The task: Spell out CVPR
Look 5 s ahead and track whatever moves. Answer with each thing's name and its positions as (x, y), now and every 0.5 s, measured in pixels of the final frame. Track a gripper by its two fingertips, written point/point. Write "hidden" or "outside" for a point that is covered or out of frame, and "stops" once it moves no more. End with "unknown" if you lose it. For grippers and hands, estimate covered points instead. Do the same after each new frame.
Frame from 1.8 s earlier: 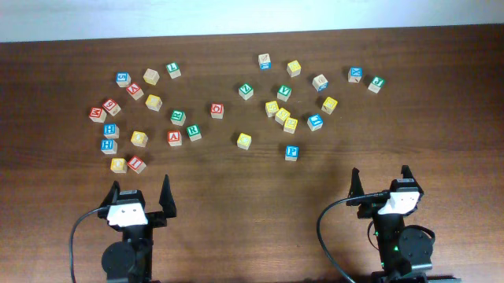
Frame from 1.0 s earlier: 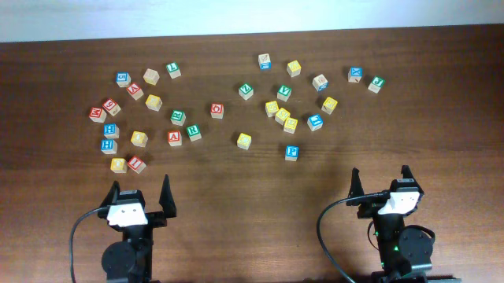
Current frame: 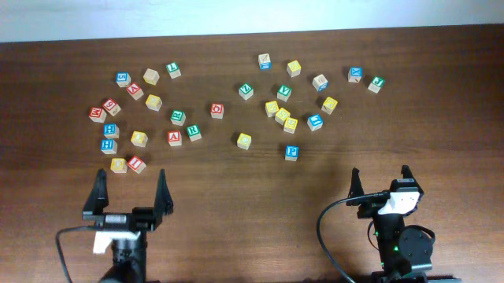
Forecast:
yellow C letter block: (244, 141) (244, 141) (244, 141) (244, 141) (244, 141) (244, 141) (244, 141) (244, 141) hidden (209, 97) (188, 113)
robot's left gripper: (103, 170)/(156, 171) (138, 85)/(185, 111) (169, 86)/(211, 97) (207, 111)/(244, 117) (231, 118)/(264, 129) (223, 122)/(253, 133) (232, 125)/(259, 136) (235, 130)/(254, 138) (238, 139)/(247, 143) (238, 121)/(244, 123) (166, 108)/(173, 107)

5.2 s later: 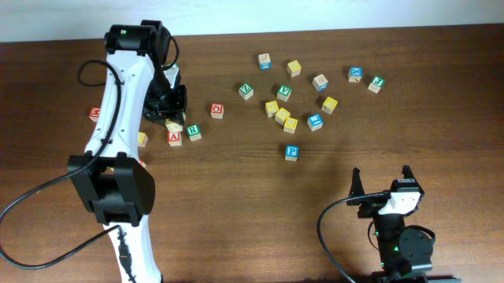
yellow C letter block: (174, 123) (180, 149) (206, 183) (210, 207) stops
robot's left gripper: (173, 125)/(180, 124) (184, 147)/(191, 146) (201, 184)/(207, 184) (205, 207)/(213, 207) (206, 206)/(214, 206) (206, 206)/(215, 206) (204, 204)/(218, 205) (172, 147)/(197, 141) (131, 136)/(166, 120) (121, 121)/(157, 105) (106, 134)/(141, 116)

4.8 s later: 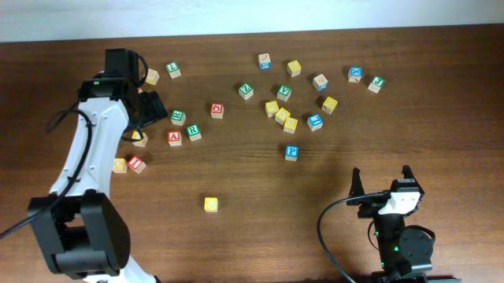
robot's left gripper: (119, 130)/(155, 114) (103, 138)/(138, 119) (113, 136)/(147, 118) (157, 122)/(193, 114) (155, 122)/(191, 114) (155, 124)/(191, 116) (155, 126)/(191, 118) (156, 130)/(192, 120) (149, 135)/(184, 122) (129, 139)/(164, 123) (141, 136)/(177, 121)
robot's right gripper: (357, 170)/(398, 169) (357, 170)/(398, 169) (357, 170)/(398, 169) (358, 169)/(399, 169) (344, 170)/(386, 157) (354, 160)/(408, 137) (305, 93)/(332, 73) (274, 114)/(306, 116) (272, 126)/(305, 130) stops

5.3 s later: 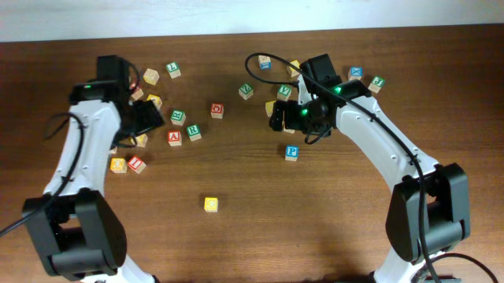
robot's left gripper: (119, 141)/(154, 124) (98, 154)/(130, 131) (77, 170)/(103, 139) (80, 156)/(107, 127) (88, 144)/(118, 120) (82, 153)/(109, 126) (88, 153)/(114, 126) stops
robot's right gripper: (271, 123)/(304, 128) (257, 129)/(290, 131) (235, 142)/(268, 139) (237, 139)/(271, 136) (238, 140)/(272, 137) (234, 137)/(266, 128) (273, 83)/(309, 82) (270, 76)/(292, 85) (276, 90)/(292, 97) (282, 89)/(290, 93) (281, 66)/(304, 73)

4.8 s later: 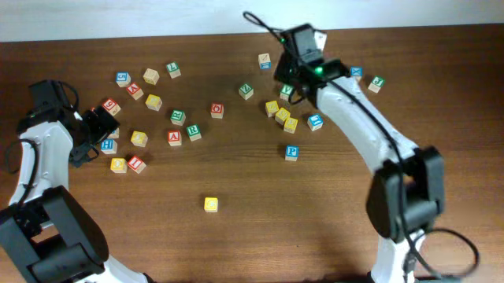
green V letter block: (286, 93) hidden hidden hidden hidden hidden hidden (238, 201) stops
robot's right gripper: (287, 68)/(297, 71) (275, 85)/(296, 92) (280, 92)/(288, 94) (286, 77)/(294, 78) (243, 163)/(251, 162) (231, 207)/(241, 206) (227, 208)/(236, 207) (232, 202)/(241, 202) (231, 201)/(241, 201) (239, 178)/(253, 178) (269, 120)/(303, 130)

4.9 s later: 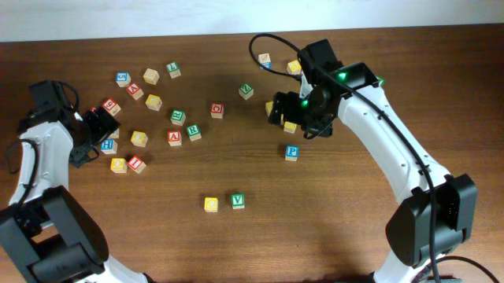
robot's left gripper: (89, 153)/(115, 127) (89, 153)/(115, 127) (89, 153)/(115, 127) (89, 153)/(115, 127) (89, 153)/(115, 127) (89, 153)/(115, 127) (89, 153)/(115, 127) (89, 153)/(115, 126) (109, 153)/(132, 125) (127, 107)/(157, 88) (117, 107)/(155, 93)
robot's right gripper: (270, 121)/(304, 130) (286, 110)/(323, 117) (282, 116)/(317, 118) (346, 110)/(378, 125) (262, 121)/(292, 115) (238, 120)/(270, 118) (280, 94)/(313, 101) (304, 99)/(339, 105) (352, 100)/(388, 110) stops

